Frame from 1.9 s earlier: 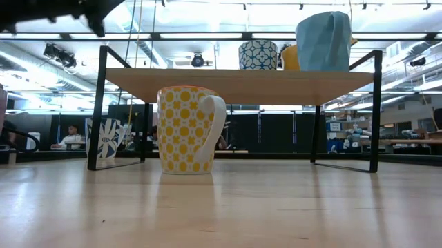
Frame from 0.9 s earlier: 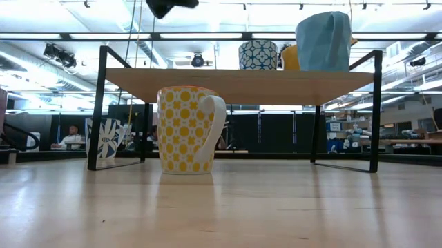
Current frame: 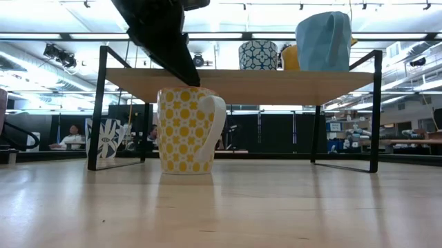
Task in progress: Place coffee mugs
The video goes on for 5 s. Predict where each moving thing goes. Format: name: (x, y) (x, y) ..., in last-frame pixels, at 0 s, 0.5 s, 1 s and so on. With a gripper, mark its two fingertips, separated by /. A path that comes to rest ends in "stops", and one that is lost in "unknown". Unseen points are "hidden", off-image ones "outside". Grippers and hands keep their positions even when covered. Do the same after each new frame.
yellow patterned mug: (189, 130) (189, 130) (186, 130) (191, 111) (238, 29) (266, 6) (247, 19) (242, 30) (239, 39) stops
robot's left gripper: (197, 84)/(197, 80) (192, 97)/(192, 94) (185, 102)/(185, 101) (179, 93)/(178, 93) outside outside outside (224, 13)/(223, 12) (230, 15)/(226, 13) (237, 14)/(232, 11) outside

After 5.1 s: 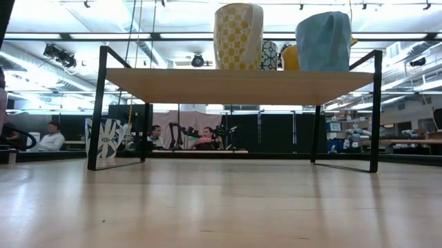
yellow patterned mug: (239, 39) (239, 39) (239, 39) (239, 39) (238, 39) (241, 37) (256, 36) (263, 42) (264, 44) stops
robot's left gripper: outside (221, 3)/outside (207, 9)/(215, 1) (212, 25)/(220, 18) (217, 36)/(225, 30) (226, 37)/(227, 36) (241, 34)/(243, 33) (247, 41)/(248, 39) (247, 41)/(250, 39) (244, 44)/(252, 37) (244, 41)/(253, 32)
robot's right gripper: outside outside outside outside outside/(336, 4) stops

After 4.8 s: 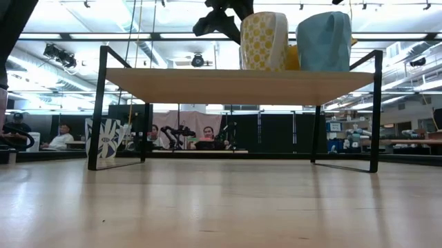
robot's left gripper: (244, 44)/(253, 35) (243, 36)/(252, 26) (221, 8)/outside (155, 13)/(157, 7) (139, 36)/(140, 33) (119, 91)/(120, 92) (109, 113)/(111, 115) (116, 117)/(119, 118) (116, 122)/(120, 124) (117, 122)/(120, 123) (122, 122)/(122, 122)

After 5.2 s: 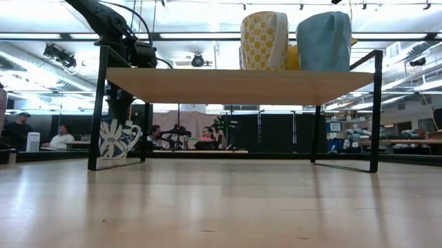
blue and white floral mug: (115, 138) (124, 117) (148, 59) (173, 23) (196, 33) (208, 48) (211, 56) (212, 56) (213, 56) (220, 58) (220, 58)
robot's left gripper: (123, 122)/(123, 122) (131, 101)/(131, 101) (153, 40)/(153, 40) outside (198, 5)/(198, 4) (210, 24)/(210, 24) (216, 35)/(216, 35) (218, 35)/(219, 34) (219, 35)/(221, 32) (221, 35)/(226, 29) (202, 5)/outside

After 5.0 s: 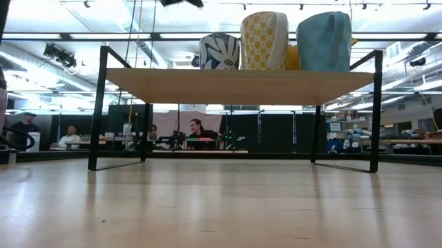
blue and white floral mug: hidden hidden hidden hidden hidden hidden hidden hidden hidden (415, 19) (395, 29)
robot's left gripper: (202, 5)/outside outside outside outside outside outside outside outside outside outside outside
robot's right gripper: outside outside outside outside outside outside outside outside outside outside (366, 4)/(357, 10)

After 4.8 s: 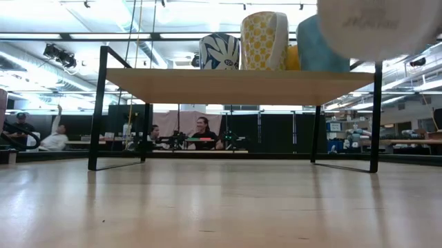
blue and white floral mug: (380, 7) (418, 62) (437, 84) (440, 112) (441, 118) (437, 120) stops
robot's right gripper: outside (391, 26)/(381, 30) (432, 51)/(421, 53) outside/(432, 81) outside/(427, 82) (427, 81)/(408, 85) (425, 79)/(406, 84) (440, 74)/(405, 86) (431, 34)/(398, 53) outside outside

